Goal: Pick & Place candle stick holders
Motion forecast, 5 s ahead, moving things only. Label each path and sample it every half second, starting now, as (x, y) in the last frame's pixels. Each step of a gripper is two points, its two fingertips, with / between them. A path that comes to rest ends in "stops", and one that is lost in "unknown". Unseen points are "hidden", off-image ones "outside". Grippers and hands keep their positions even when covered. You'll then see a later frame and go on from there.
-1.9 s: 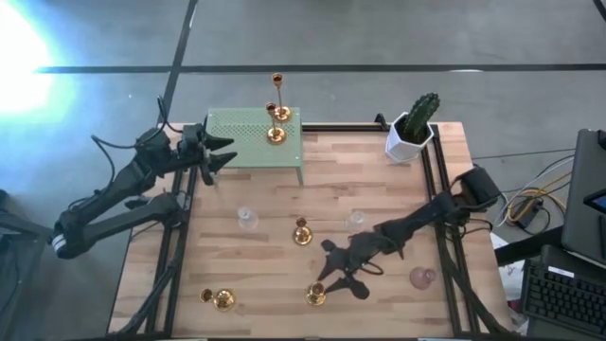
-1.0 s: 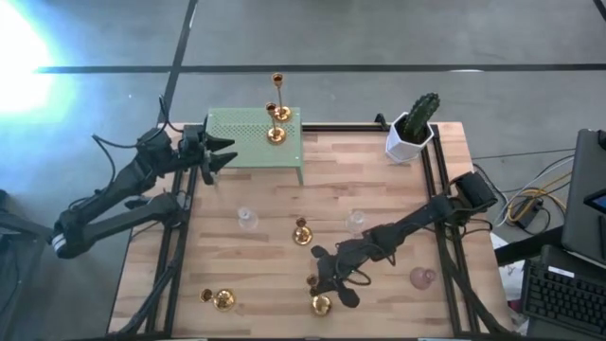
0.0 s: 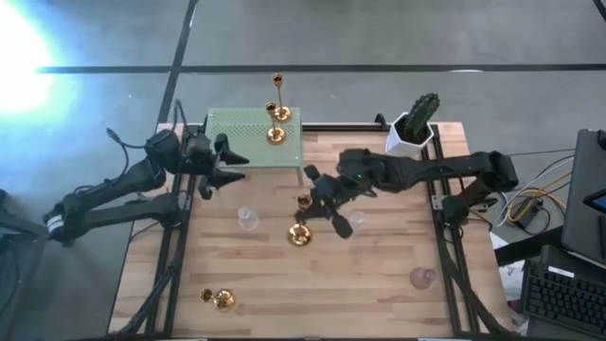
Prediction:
tall gold candlestick holder: (301, 222) (287, 198) (280, 185) (280, 182) (279, 183) (273, 177) (261, 149) (250, 122) (246, 106) (251, 97) (250, 97)
robot's left gripper: (249, 161)/(246, 175) (267, 171)/(261, 185) (281, 181)/(274, 195) (287, 179)/(282, 190) (284, 183)/(284, 184) (279, 182)/(278, 183) (263, 142)/(263, 144) (247, 117)/(248, 118) (243, 103)/(244, 103) (252, 95)/(253, 95) (251, 97)/(252, 97)
robot's right gripper: (296, 217)/(296, 217) (282, 191)/(282, 191) (276, 179)/(276, 178) (276, 178)/(276, 178) (276, 179)/(276, 179) (281, 182)/(278, 177) (316, 193)/(313, 186) (338, 188)/(337, 184) (351, 179)/(351, 175) stops

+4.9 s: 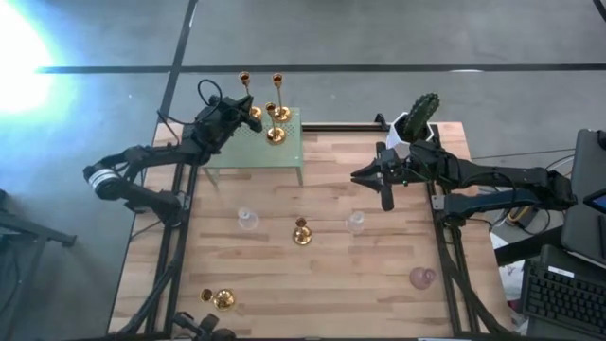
robot's left gripper: (251, 96)/(252, 97) (250, 97)/(251, 97) (248, 99)/(249, 100) (251, 100)/(252, 101) (249, 100)/(254, 102) (236, 96)/(248, 101) (224, 116)/(233, 125) (222, 176)/(220, 186) (200, 199)/(199, 208) (215, 198)/(210, 208) (213, 163)/(209, 178)

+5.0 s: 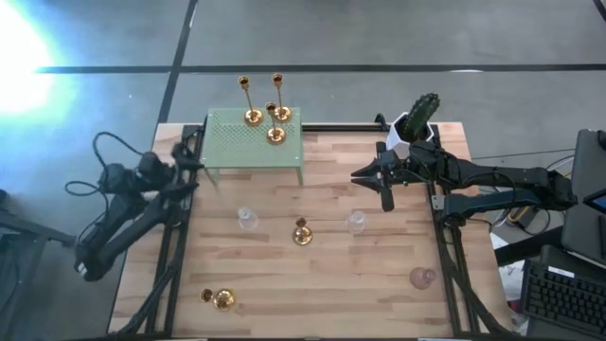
robot's left gripper: (213, 163)/(209, 178) (232, 130)/(237, 144) (243, 200)/(230, 217) (239, 208)/(235, 221) (240, 233)/(237, 244) (228, 254)/(222, 265) (212, 279)/(200, 288) (215, 279)/(201, 289) (218, 286)/(204, 296) (220, 293)/(206, 303) (222, 299)/(210, 308)

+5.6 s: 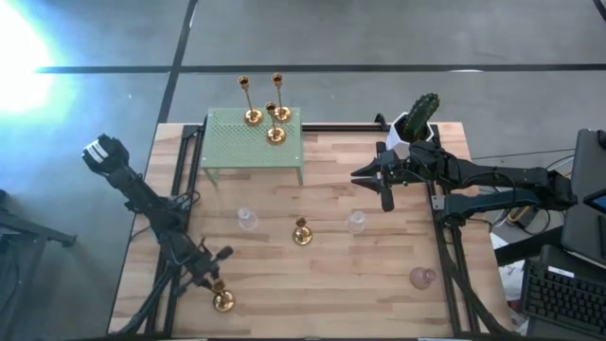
tall gold candlestick holder: (223, 296) (237, 278) (232, 200) (211, 145) (214, 128) (217, 112) (220, 106) (221, 104) stops
robot's left gripper: (224, 297)/(223, 298) (237, 276)/(236, 278) (231, 195)/(232, 197) (209, 137)/(211, 138) (215, 120)/(216, 120) (216, 106)/(217, 106) (221, 97)/(222, 98) stops

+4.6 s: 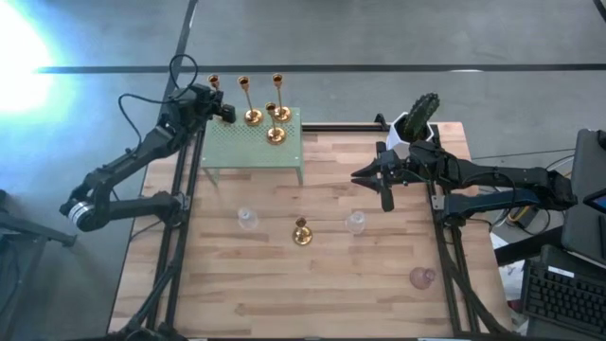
robot's left gripper: (221, 93)/(222, 94) (220, 95)/(221, 95) (221, 96)/(222, 96) (218, 96)/(226, 99) (209, 99)/(223, 104) (206, 117)/(219, 123) (221, 147)/(224, 157) (240, 171)/(235, 183) (266, 203)/(259, 217) (276, 211)/(270, 225) (286, 216)/(280, 231)

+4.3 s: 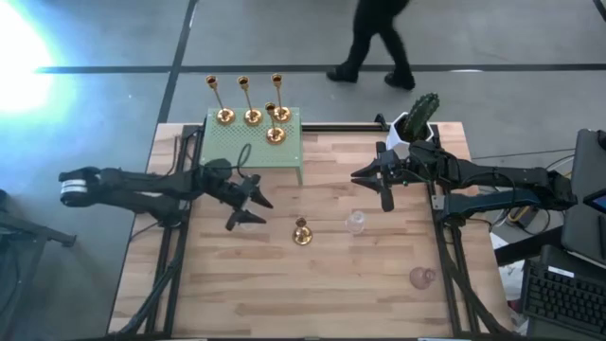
short gold candlestick holder: (302, 232) (302, 232) (302, 232) (302, 232) (302, 231) (301, 230) (301, 228) (280, 194) (258, 161) (242, 141) (232, 129)
robot's left gripper: (273, 208)/(266, 222) (282, 213)/(276, 228) (295, 223)/(288, 238) (304, 225)/(298, 240) (305, 227)/(301, 236) (307, 230)/(307, 231) (305, 224)/(304, 225) (281, 187)/(281, 188) (256, 152)/(257, 152) (236, 132)/(237, 132) (230, 123)/(231, 123)

